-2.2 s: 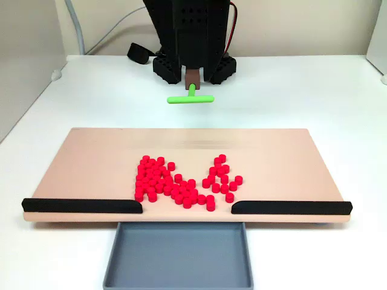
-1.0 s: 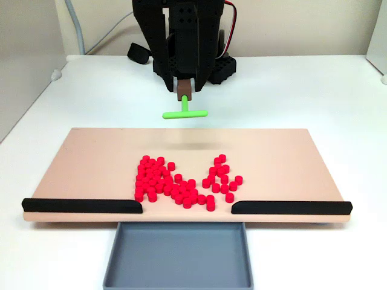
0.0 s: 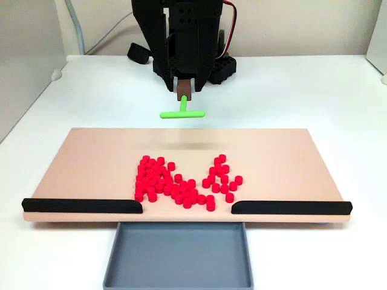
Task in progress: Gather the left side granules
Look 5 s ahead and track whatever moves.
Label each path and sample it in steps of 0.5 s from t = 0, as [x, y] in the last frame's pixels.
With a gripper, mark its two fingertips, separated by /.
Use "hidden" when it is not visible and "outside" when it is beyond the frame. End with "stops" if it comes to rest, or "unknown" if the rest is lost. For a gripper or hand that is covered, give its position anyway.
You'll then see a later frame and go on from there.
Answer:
green T-shaped pusher with brown handle: [183, 101] [182, 101] [180, 97] [195, 102] [226, 115] [249, 117] [256, 122] [278, 137] [283, 152] [288, 162] [287, 168]
gripper: [174, 89]/[183, 90] [174, 89]/[183, 90] [186, 82]/[195, 83] [202, 89]/[208, 91] [239, 98]/[244, 102] [267, 103]/[271, 107] [272, 111]/[274, 116] [297, 125]/[300, 129] [300, 142]/[303, 147] [311, 151]/[313, 157] [307, 158]/[310, 164]

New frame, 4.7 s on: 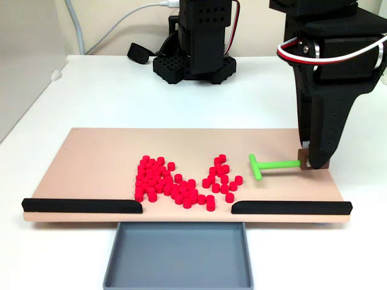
green T-shaped pusher with brown handle: [290, 164] [285, 171] [283, 172] [277, 173] [270, 174] [263, 175] [256, 176] [248, 177] [245, 178] [243, 178] [239, 170]
red granule 1: [239, 180] [239, 180] [239, 180] [235, 180] [230, 180] [222, 180] [215, 180] [207, 181] [204, 181] [201, 181] [200, 181]
red granule 2: [233, 186] [233, 186] [233, 186] [233, 186] [229, 186] [222, 186] [215, 186] [207, 186] [204, 186] [201, 186] [200, 185]
red granule 3: [224, 179] [224, 179] [224, 179] [224, 179] [221, 179] [217, 178] [211, 177] [206, 177] [203, 176] [201, 176] [200, 176]
red granule 4: [224, 188] [224, 188] [224, 188] [224, 188] [222, 189] [219, 191] [216, 193] [212, 194] stops
red granule 5: [216, 188] [216, 188] [216, 188] [216, 188] [214, 188] [211, 189] [206, 189] [202, 190] [201, 190] stops
red granule 6: [206, 183] [206, 183] [206, 183] [206, 183] [206, 183] [204, 183] [201, 183] [199, 184] [196, 184] [194, 184] [192, 184]
red granule 7: [211, 179] [211, 179] [211, 179] [211, 179] [211, 179] [208, 179] [203, 179] [199, 179] [196, 179] [194, 178] [192, 178]
red granule 8: [213, 171] [213, 171] [213, 171] [213, 171] [213, 171] [209, 170] [205, 170] [200, 169] [197, 169] [195, 169] [193, 169]
red granule 9: [221, 172] [221, 172] [221, 172] [221, 172] [221, 172] [217, 172] [212, 172] [207, 172] [204, 172] [201, 171] [200, 171]
red granule 10: [226, 169] [226, 169] [226, 169] [226, 169] [226, 169] [220, 169] [214, 168] [207, 167] [204, 167] [201, 167] [200, 166]
red granule 11: [218, 167] [218, 167] [218, 167] [218, 167] [218, 167] [214, 166] [210, 164] [206, 163] stops
gripper: [309, 155]/[312, 160] [306, 161]/[308, 167] [302, 165]/[304, 171] [294, 167]/[296, 173] [287, 168]/[288, 174] [282, 169]/[284, 175] [276, 170]/[277, 177] [269, 171]/[269, 177] [260, 172]/[260, 179] [260, 172]/[260, 179] [263, 167]/[264, 173]

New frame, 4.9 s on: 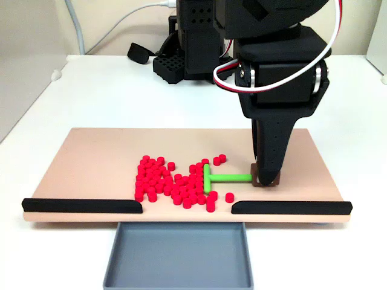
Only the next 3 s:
green T-shaped pusher with brown handle: [242, 178] [227, 141] [211, 105] [196, 76] [187, 76] [188, 74] [189, 73]
gripper: [260, 171]/[261, 177] [267, 136]/[269, 142] [211, 74]/[218, 77] [185, 64]/[194, 64] [174, 64]/[184, 64] [178, 63]/[188, 64] [183, 61]/[193, 61]

